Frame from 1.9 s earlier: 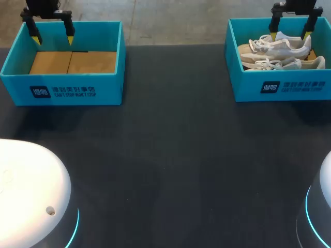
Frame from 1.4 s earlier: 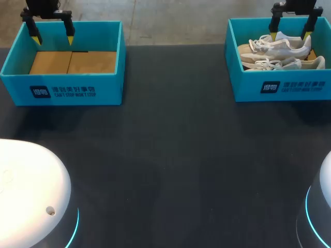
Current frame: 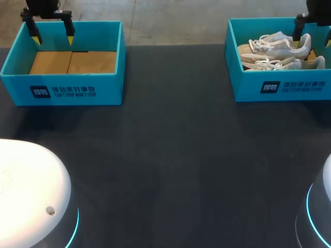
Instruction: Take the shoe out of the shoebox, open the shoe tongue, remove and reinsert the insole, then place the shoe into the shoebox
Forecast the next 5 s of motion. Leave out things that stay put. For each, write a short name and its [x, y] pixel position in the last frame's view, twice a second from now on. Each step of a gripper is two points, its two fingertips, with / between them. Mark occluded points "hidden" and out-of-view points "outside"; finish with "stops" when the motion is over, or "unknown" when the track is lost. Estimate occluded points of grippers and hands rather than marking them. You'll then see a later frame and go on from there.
white sneaker: [283, 72] [283, 72] [283, 72] [283, 72] [283, 72] [283, 72] [283, 72] [285, 62] [288, 46] [290, 28] [289, 19]
robot's right gripper: [297, 47]/[324, 45] [305, 52]/[330, 52] [305, 60]/[329, 60] [307, 66]/outside [307, 69]/[330, 69] [310, 72]/[326, 71] [317, 73]/[322, 73] [322, 68]/[325, 68] [328, 52]/outside outside outside

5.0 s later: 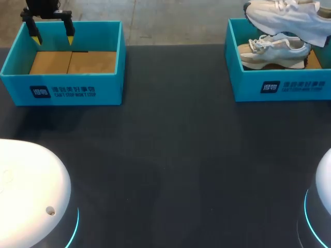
white sneaker: [289, 19] [289, 19] [289, 19] [286, 21] [275, 31] [260, 45] [245, 63] [241, 68] [226, 79] [200, 101] [179, 118]
robot's right gripper: outside outside outside outside [322, 38]/[325, 38] [310, 52]/[314, 52] [296, 70]/[300, 70] [292, 74]/[296, 74] [281, 80]/[285, 80] [255, 104]/[259, 104] [234, 119]/[238, 119]

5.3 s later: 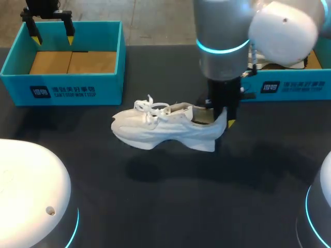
white sneaker: [167, 127] [162, 140] [157, 154] stops
robot's right gripper: [224, 126]/[227, 125] [212, 137]/[215, 137] [205, 146]/[208, 145] [198, 147]/[210, 144] [187, 143]/[214, 131] [190, 147]/[210, 126] [197, 154]/[203, 127] [198, 154]/[201, 126] [206, 147]/[207, 122] [223, 148]/[221, 122] [233, 159]/[230, 134]

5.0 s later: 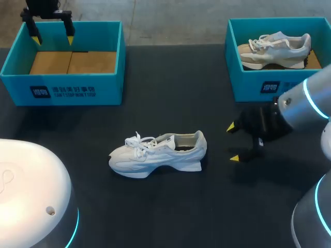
robot's left gripper: [42, 43]/[69, 43] [42, 43]/[69, 43] [42, 43]/[69, 43] [42, 43]/[69, 43] [42, 43]/[69, 43] [42, 43]/[69, 43] [42, 43]/[69, 43] [42, 43]/[69, 43] [42, 43]/[69, 43] [44, 43]/[70, 43] [60, 49]/[87, 49]
robot's right gripper: [233, 159]/[230, 134] [234, 157]/[230, 132] [233, 157]/[230, 132] [223, 160]/[220, 135] [210, 159]/[209, 135] [198, 160]/[198, 137] [192, 165]/[191, 142] [189, 164]/[189, 145] stops

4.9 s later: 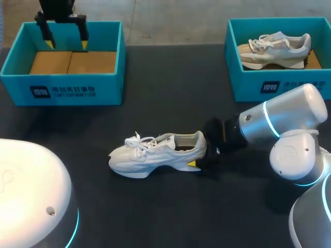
robot's left gripper: [57, 47]/[84, 47] [74, 61]/[103, 61] [94, 83]/[123, 82] [113, 100]/[143, 100] [134, 109]/[162, 111] [147, 120]/[175, 123] [156, 132]/[184, 136] [154, 139]/[182, 144] [145, 142]/[173, 147] [139, 142]/[166, 145] [132, 136]/[157, 138]

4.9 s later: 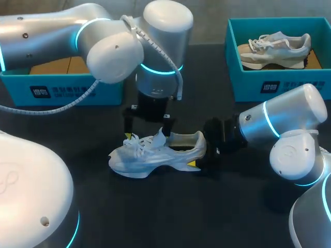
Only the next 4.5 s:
robot's left gripper: [131, 137]/[159, 139] [142, 133]/[151, 134] [138, 138]/[139, 138] [123, 150]/[124, 150] [112, 160]/[126, 158] [108, 158]/[135, 153] [115, 135]/[142, 138] [129, 103]/[150, 115] [144, 93]/[147, 98] [146, 95]/[146, 95]

